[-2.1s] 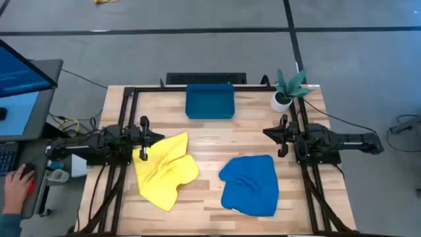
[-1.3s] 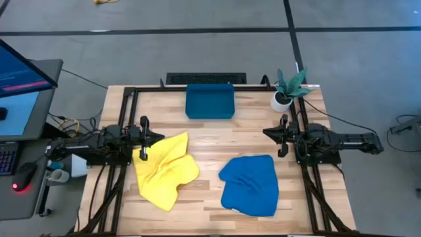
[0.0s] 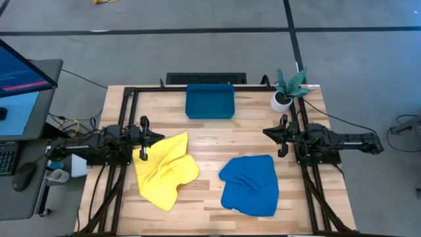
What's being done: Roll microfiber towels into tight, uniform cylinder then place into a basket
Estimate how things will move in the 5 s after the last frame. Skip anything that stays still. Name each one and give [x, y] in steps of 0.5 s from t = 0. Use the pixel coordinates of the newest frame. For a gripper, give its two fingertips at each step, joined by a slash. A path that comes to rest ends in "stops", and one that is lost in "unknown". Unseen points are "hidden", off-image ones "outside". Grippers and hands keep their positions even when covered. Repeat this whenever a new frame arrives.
robot's right gripper: [263, 132]/[263, 129] [263, 131]/[263, 129] [263, 132]/[263, 129] [263, 132]/[263, 129] [263, 131]/[264, 129] [264, 133]/[264, 131] [268, 139]/[267, 137] [266, 139]/[265, 136] [268, 122]/[268, 119] [269, 115]/[269, 113] [258, 140]/[260, 135]

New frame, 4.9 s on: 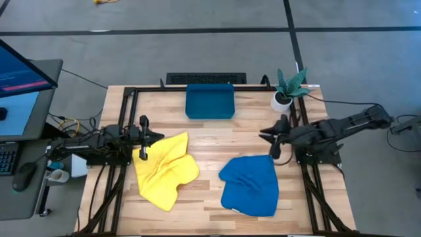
robot's left gripper: [165, 135]/[165, 136] [165, 136]/[165, 137] [165, 136]/[165, 137] [165, 136]/[165, 137] [164, 137]/[164, 138] [164, 134]/[164, 135] [176, 136]/[176, 136] [193, 135]/[193, 141] [211, 147]/[210, 154] [222, 153]/[220, 159] [221, 156]/[218, 162]
robot's right gripper: [258, 136]/[260, 132] [259, 154]/[261, 146] [263, 160]/[266, 154] [266, 162]/[268, 157] [264, 158]/[264, 158] [258, 152]/[258, 152] [255, 150]/[255, 150] [255, 151]/[255, 151] [251, 157]/[251, 157] [245, 162]/[245, 162] [238, 164]/[238, 164]

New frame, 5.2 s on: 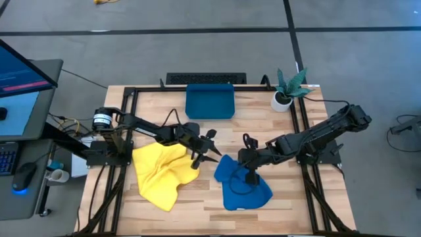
blue microfiber towel: [243, 184] [243, 185] [243, 185] [241, 187] [240, 189] [240, 189] [235, 188] [223, 184] [217, 177] [219, 170] [221, 166]
robot's left gripper: [222, 155]/[219, 161] [232, 157]/[230, 162] [231, 158]/[229, 163] [222, 170]/[219, 172] [215, 177]/[214, 178] [214, 184]/[213, 185] [212, 178]/[212, 178] [198, 167]/[198, 167] [195, 157]/[195, 157] [196, 156]/[196, 156] [196, 151]/[196, 151]
robot's right gripper: [238, 164]/[238, 164] [239, 165]/[239, 165] [238, 166]/[238, 166] [238, 165]/[238, 165] [242, 170]/[242, 170] [244, 171]/[244, 170] [244, 170]/[244, 170] [244, 170]/[244, 170] [246, 163]/[246, 163] [251, 165]/[251, 165] [252, 162]/[252, 162]

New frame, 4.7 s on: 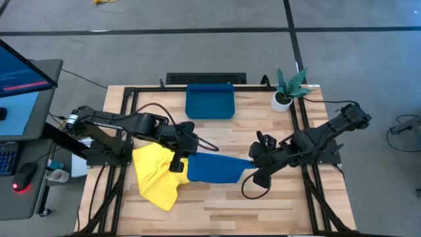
blue microfiber towel: [218, 168] [222, 164] [227, 178] [234, 194] [228, 204] [222, 188] [222, 177] [221, 169] [221, 166] [223, 159] [228, 146]
robot's left gripper: [196, 153]/[196, 153] [195, 157]/[195, 157] [200, 165]/[200, 165] [195, 193]/[195, 193] [188, 196]/[188, 196] [193, 166]/[193, 166] [193, 157]/[193, 157] [193, 155]/[193, 155] [192, 157]/[192, 157] [194, 136]/[194, 136] [200, 129]/[200, 129]
robot's right gripper: [252, 164]/[252, 164] [253, 165]/[253, 165] [266, 184]/[266, 183] [270, 199]/[270, 198] [265, 201]/[265, 200] [256, 181]/[256, 181] [253, 170]/[254, 170] [256, 162]/[256, 162] [257, 168]/[257, 168] [251, 154]/[251, 154] [258, 139]/[258, 138]

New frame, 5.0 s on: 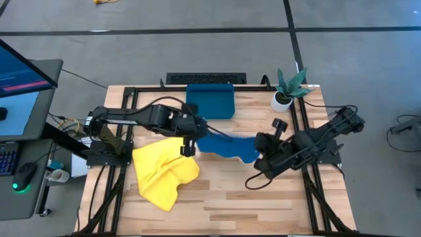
blue microfiber towel: [228, 146] [232, 128] [226, 143] [225, 170] stops
robot's left gripper: [200, 129]/[200, 129] [205, 109]/[205, 109] [196, 144]/[196, 144] [194, 169]/[194, 169] [195, 159]/[195, 159] [196, 157]/[196, 157] [190, 168]/[190, 168] [190, 174]/[190, 174] [194, 160]/[194, 160] [194, 157]/[194, 157] [191, 163]/[191, 163]
robot's right gripper: [258, 139]/[258, 138] [262, 123]/[262, 122] [255, 157]/[255, 156] [254, 180]/[254, 180] [249, 179]/[249, 178] [249, 177]/[249, 177] [247, 190]/[247, 190] [250, 197]/[250, 197] [251, 181]/[251, 181] [248, 176]/[248, 176] [247, 184]/[247, 184]

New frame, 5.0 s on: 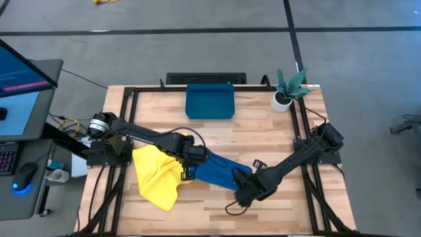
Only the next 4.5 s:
robot's left gripper: [191, 163]/[191, 163] [189, 174]/[189, 174] [192, 165]/[192, 165] [195, 159]/[195, 159] [194, 158]/[194, 158] [193, 158]/[193, 161] [190, 161]/[189, 166] [200, 171]/[199, 174] [200, 175]/[199, 177] [194, 183]/[193, 186]
robot's right gripper: [247, 184]/[247, 184] [248, 193]/[248, 192] [248, 185]/[248, 185] [250, 177]/[250, 177] [248, 175]/[248, 175] [250, 175]/[250, 175] [250, 175]/[250, 174] [253, 179]/[257, 172] [238, 186]/[240, 180] [233, 178]/[234, 175]

